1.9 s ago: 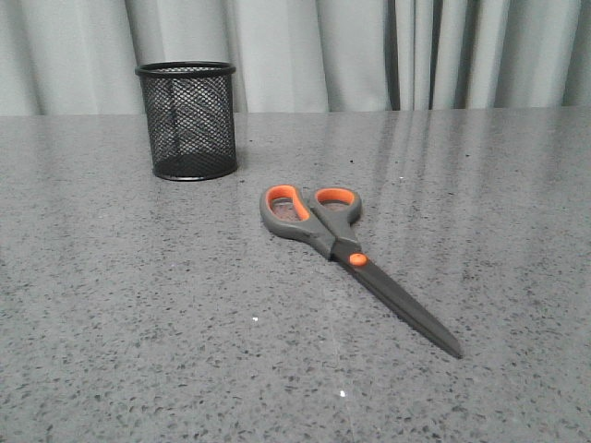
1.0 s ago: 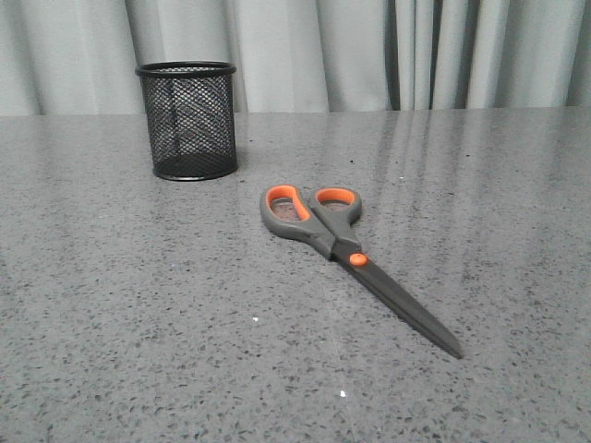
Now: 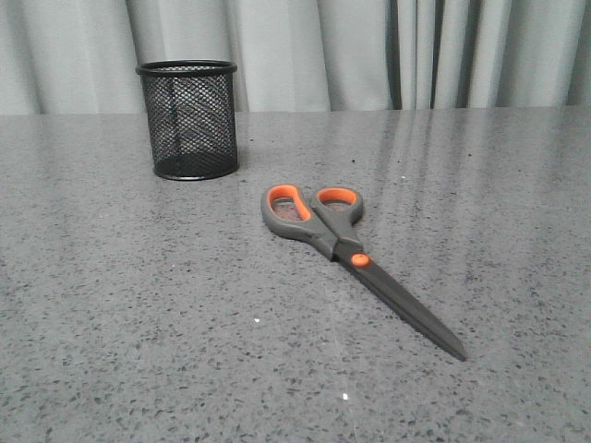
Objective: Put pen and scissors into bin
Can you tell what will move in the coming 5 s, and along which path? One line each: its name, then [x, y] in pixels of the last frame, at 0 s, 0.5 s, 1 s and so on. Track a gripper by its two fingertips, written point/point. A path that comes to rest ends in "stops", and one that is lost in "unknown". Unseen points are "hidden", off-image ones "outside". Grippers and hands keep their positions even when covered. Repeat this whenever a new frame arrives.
pink pen: hidden hidden hidden hidden hidden hidden hidden [6, 115] hidden [178, 26] [188, 69]
robot's left gripper: outside outside outside outside outside outside outside/[1, 258] outside/[5, 255] outside [235, 28]/[242, 25] [246, 75]/[258, 71]

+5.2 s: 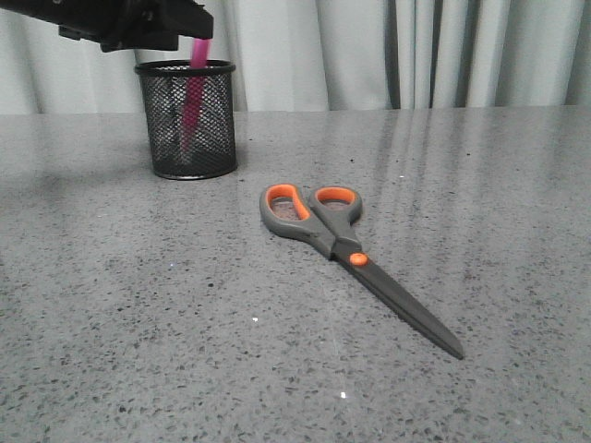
pink pen: [194, 98] [195, 102] [196, 104] [196, 104] [196, 104] [196, 104] [196, 104] [197, 104] [201, 106] stops
grey and orange scissors: [349, 255] [349, 255] [349, 255] [349, 255] [349, 249] [349, 239] hidden [161, 15] [166, 51] [172, 69] [173, 71]
robot's left gripper: [240, 75]/[267, 66] outside outside stops
robot's right gripper: outside outside [353, 157]/[417, 149] [287, 241]/[350, 228] [310, 251]/[341, 243] [282, 166]/[308, 163] outside outside [163, 43]/[184, 44] [157, 47]/[193, 49] outside

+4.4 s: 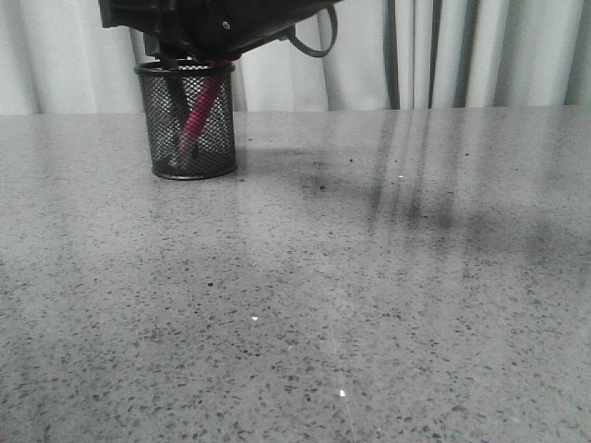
robot's right gripper: [162, 48]/[189, 50] outside outside stops

